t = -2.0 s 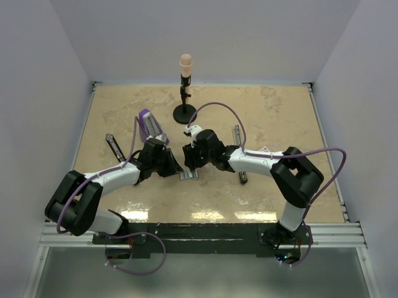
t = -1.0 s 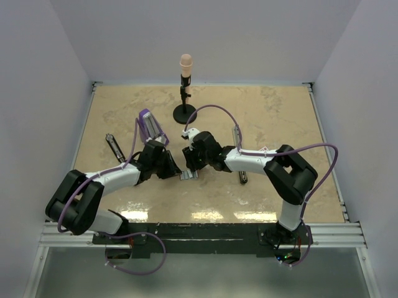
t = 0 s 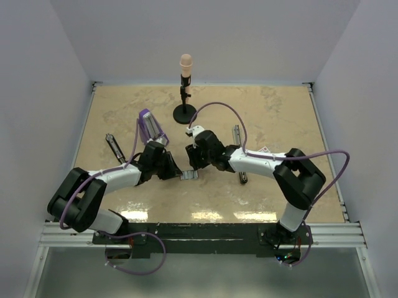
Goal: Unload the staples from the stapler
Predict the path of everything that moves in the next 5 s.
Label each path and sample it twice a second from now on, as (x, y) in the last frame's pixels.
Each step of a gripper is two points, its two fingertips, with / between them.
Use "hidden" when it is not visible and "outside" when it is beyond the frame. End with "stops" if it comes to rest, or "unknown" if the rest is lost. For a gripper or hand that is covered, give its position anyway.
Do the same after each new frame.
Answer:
white and red staple box sleeve: (262, 153) hidden (262, 153) (262, 153) (262, 153) (262, 153) (262, 153) (262, 154) (262, 155) (242, 159) (194, 180)
robot's left gripper: (179, 174)/(182, 173) (186, 176)/(189, 175) (179, 174)/(187, 171) (163, 157)/(176, 155) (160, 161)/(173, 159) (160, 161)/(173, 159) (161, 161)/(173, 160) (161, 161)/(174, 160) (162, 162)/(174, 160) (147, 151)/(158, 147) (134, 149)/(145, 143)
robot's right gripper: (191, 163)/(198, 159) (222, 140)/(242, 142) (258, 138)/(275, 150) (260, 146)/(272, 156) (258, 146)/(268, 155) (259, 147)/(267, 155) (259, 148)/(267, 155) (261, 149)/(267, 156) (262, 150)/(268, 156) (247, 143)/(254, 149) (182, 168)/(191, 172)

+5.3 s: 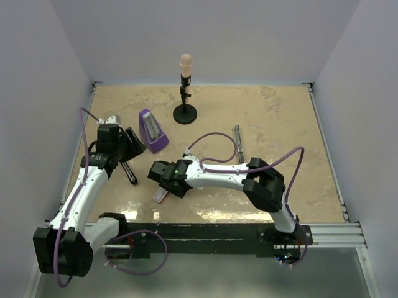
white and red staple box sleeve: (161, 194) (159, 194) (159, 194) (159, 194) (160, 194) (161, 191) (164, 184) (166, 181) stops
robot's left gripper: (134, 153)/(145, 147) (139, 160)/(150, 155) (145, 179)/(145, 179) (142, 202)/(142, 202) (148, 206)/(148, 206) (154, 198)/(154, 198) (155, 188)/(155, 188) (156, 183)/(156, 183) (155, 179)/(155, 179) (150, 167)/(150, 167) (151, 168)/(154, 166)
robot's right gripper: (167, 184)/(178, 190) (169, 175)/(186, 174) (183, 178)/(195, 172) (205, 162)/(218, 158) (203, 162)/(216, 158) (202, 162)/(215, 159) (204, 165)/(216, 162) (197, 174)/(209, 171) (194, 177)/(204, 174) (187, 187)/(197, 183) (184, 176)/(194, 165)

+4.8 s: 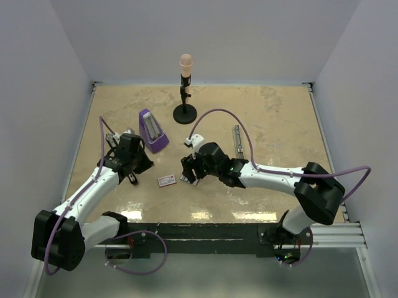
robot's left gripper: (152, 164)/(153, 164) (151, 175)/(157, 172) (154, 178)/(159, 175) (155, 181)/(159, 179) (158, 181)/(160, 180) (159, 180)/(160, 179) (157, 176)/(160, 175) stops
robot's right gripper: (183, 173)/(195, 164) (184, 180)/(192, 166) (186, 182)/(192, 170) (186, 181)/(191, 172) (185, 182)/(188, 174) (183, 186)/(185, 179) (181, 187)/(183, 180) stops

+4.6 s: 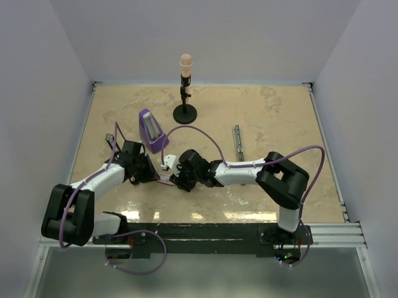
white and red staple box sleeve: (165, 179) (165, 179) (165, 179) (165, 179) (166, 179) (166, 179) (169, 180) (172, 180) (175, 181) stops
robot's left gripper: (157, 178)/(159, 177) (156, 179)/(160, 177) (156, 180)/(160, 178) (156, 179)/(160, 177) (157, 178)/(160, 177) (158, 178)/(160, 177) (160, 177)/(163, 176) (161, 177)/(164, 176) (166, 181)/(168, 180) (168, 187)/(170, 185) (168, 187)/(171, 185)
robot's right gripper: (179, 187)/(181, 180) (178, 187)/(181, 180) (178, 187)/(180, 180) (177, 187)/(180, 180) (177, 187)/(180, 180) (177, 187)/(180, 180) (177, 187)/(180, 180) (177, 185)/(180, 178) (180, 184)/(187, 171) (202, 175)/(211, 170) (198, 176)/(202, 174)

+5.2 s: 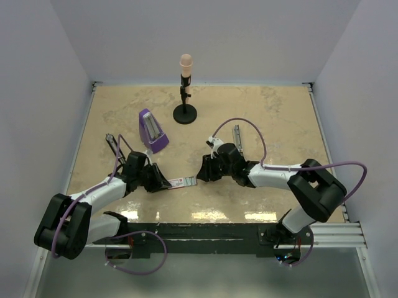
small tray of silver staple strips: (188, 182) (188, 181) (188, 182) (187, 182) (185, 183) (182, 184) (180, 184) hidden hidden hidden hidden
robot's left gripper: (168, 187)/(171, 185) (168, 187)/(171, 186) (169, 188)/(171, 186) (169, 187)/(171, 186) (170, 187)/(172, 186) (172, 188)/(174, 186) (173, 188)/(175, 187) (170, 187)/(178, 183) (162, 183)/(181, 178) (167, 183)/(188, 182) (169, 184)/(190, 182)
robot's right gripper: (197, 176)/(201, 175) (196, 179)/(201, 177) (195, 179)/(199, 178) (194, 180)/(196, 179) (194, 181)/(196, 180) (190, 184)/(192, 183) (187, 184)/(189, 184) (186, 184)/(191, 182) (191, 174)/(208, 168) (210, 172)/(227, 167) (212, 174)/(230, 169)

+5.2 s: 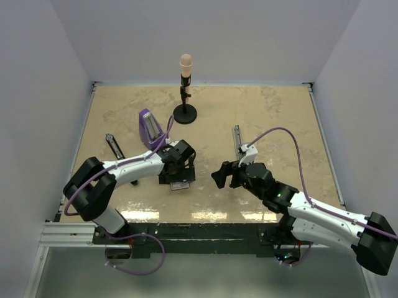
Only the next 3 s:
robot's left gripper: (170, 183)/(191, 180) (170, 185)/(190, 183) (171, 185)/(190, 183) (171, 186)/(188, 184) (171, 185)/(189, 184) (178, 164)/(200, 163) (163, 140)/(182, 147)
robot's right gripper: (212, 174)/(230, 169) (212, 175)/(230, 170) (212, 175)/(230, 170) (212, 175)/(230, 170) (212, 175)/(230, 170) (215, 160)/(234, 155) (232, 143)/(251, 138)

